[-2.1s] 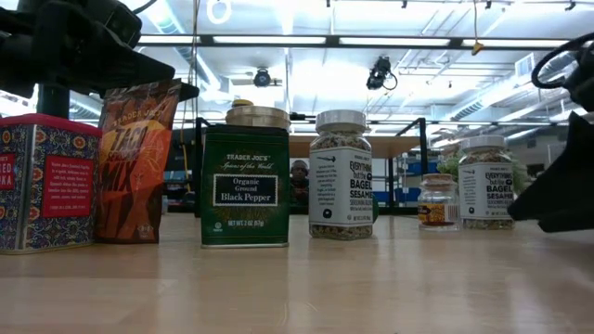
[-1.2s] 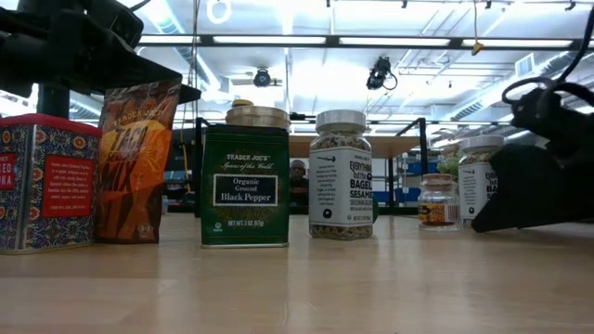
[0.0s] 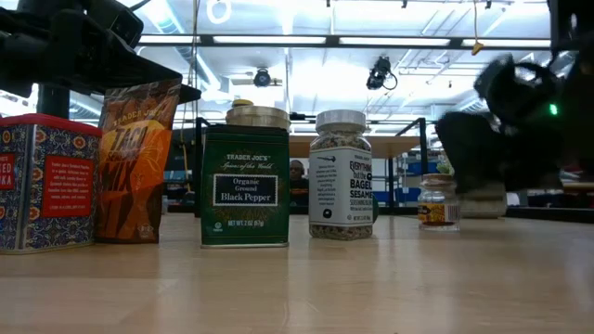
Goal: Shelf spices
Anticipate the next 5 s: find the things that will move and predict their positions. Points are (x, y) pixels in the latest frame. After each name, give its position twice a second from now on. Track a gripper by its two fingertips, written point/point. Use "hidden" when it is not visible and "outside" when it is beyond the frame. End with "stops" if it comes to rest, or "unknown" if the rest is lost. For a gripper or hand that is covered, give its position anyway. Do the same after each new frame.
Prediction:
white-lidded bagel seasoning jar: (474, 152) (403, 73) (323, 50) (304, 82) (316, 111) (319, 120) (318, 121) (315, 120) stops
robot's left gripper: (201, 95)/(183, 79) (201, 95)/(183, 79) (201, 95)/(183, 79) (200, 98)/(182, 79) (198, 108)/(180, 90) stops
robot's right gripper: (449, 190)/(475, 192) (384, 89)/(408, 86) (305, 77)/(325, 76) (291, 101)/(308, 103) (307, 126)/(325, 128) (314, 137)/(334, 139) (314, 140)/(334, 142) (303, 116)/(322, 119) (296, 81)/(315, 83) (299, 48)/(318, 44) (338, 13)/(359, 18)

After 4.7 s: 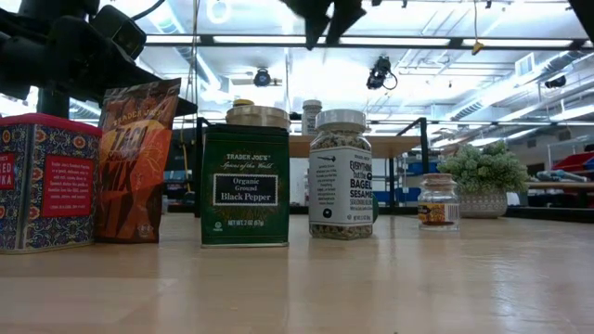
robot's right gripper: (309, 48)/(328, 45) outside (424, 41)/(451, 86) (400, 219)/(428, 238) (392, 230)/(417, 244) (373, 217)/(415, 242) (361, 197)/(399, 210) (319, 239)/(375, 244) (303, 246)/(361, 237) (306, 264)/(357, 238) (342, 253)/(392, 243)

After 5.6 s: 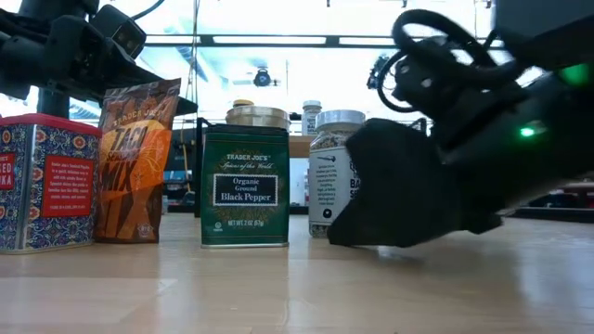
white-lidded bagel seasoning jar: (341, 175) (338, 175) (336, 174) (325, 120) (309, 70) (313, 83) (319, 106) (323, 111) (325, 112) (325, 112) (319, 112)
robot's right gripper: (331, 243)/(384, 234) (313, 238)/(359, 231) (318, 235)/(346, 231) (303, 153)/(331, 159) (291, 88)/(314, 95) (301, 112)/(320, 114) (308, 134)/(327, 135) (314, 139)/(333, 139) (314, 138)/(335, 138) (307, 136)/(338, 137) (296, 109)/(332, 107)

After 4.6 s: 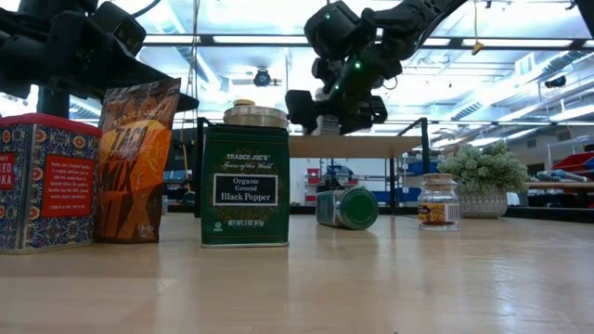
robot's left gripper: (198, 104)/(180, 87) (198, 104)/(180, 87) (198, 104)/(180, 87) (199, 103)/(181, 85) (199, 103)/(181, 85) (199, 104)/(181, 86) (199, 104)/(180, 86) (198, 104)/(180, 87) (198, 104)/(180, 87) (203, 81)/(187, 55) (205, 71)/(183, 40)
robot's right gripper: (303, 134)/(336, 134) (300, 100)/(336, 98) (297, 45)/(333, 55) (270, 97)/(306, 102) (273, 117)/(307, 117) (276, 119)/(310, 119) (268, 94)/(304, 99) (290, 51)/(329, 76) (369, 14)/(409, 76) outside/(411, 71) (380, 3)/(419, 79)

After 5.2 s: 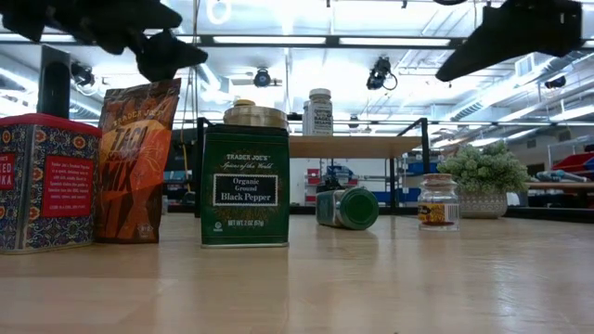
orange taco seasoning pouch: (134, 163) (134, 163) (134, 163) (134, 163) (134, 163) (134, 163) (134, 163) (134, 163) (136, 167) (146, 185) (151, 214)
robot's left gripper: (207, 59)/(183, 25) (237, 55)/(222, 11) (246, 43)/outside (237, 67)/(215, 3) (237, 68)/(217, 5) (237, 67)/(216, 2) (226, 92)/(208, 37) (228, 85)/(227, 47) (244, 126)/(255, 101) (248, 159)/(272, 143) (257, 161)/(286, 147)
robot's right gripper: (400, 1)/(438, 80) outside/(446, 67) (405, 14)/(444, 90) (417, 160)/(473, 215) (396, 141)/(453, 203) (396, 123)/(436, 166) (422, 64)/(442, 88) (475, 32)/(485, 84) outside/(531, 69) (544, 70)/(536, 131) (546, 77)/(535, 136)

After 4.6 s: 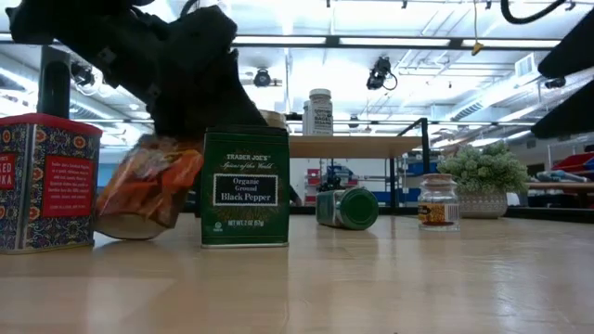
orange taco seasoning pouch: (148, 188) (151, 221) stops
clear spice jar with metal lid: (255, 172) hidden (257, 171) (287, 128) (309, 111) (325, 108) (334, 95) (332, 96) (326, 88) stops
robot's left gripper: (250, 157)/(275, 141) (258, 161)/(286, 149) (275, 155)/(290, 141) (317, 102)/(322, 80) (335, 94)/(334, 67) (340, 102)/(351, 78) (349, 85)/(357, 60) (347, 88)/(355, 62) (353, 78)/(363, 47) (355, 64)/(363, 34) (326, 40)/(333, 16)
robot's right gripper: (545, 76)/(537, 136) (546, 77)/(535, 136) (529, 76)/(524, 136) (478, 47)/(495, 137) (428, 95)/(444, 144) (326, 99)/(362, 120) (310, 109)/(338, 120) (309, 109)/(335, 117) (304, 102)/(329, 113) stops

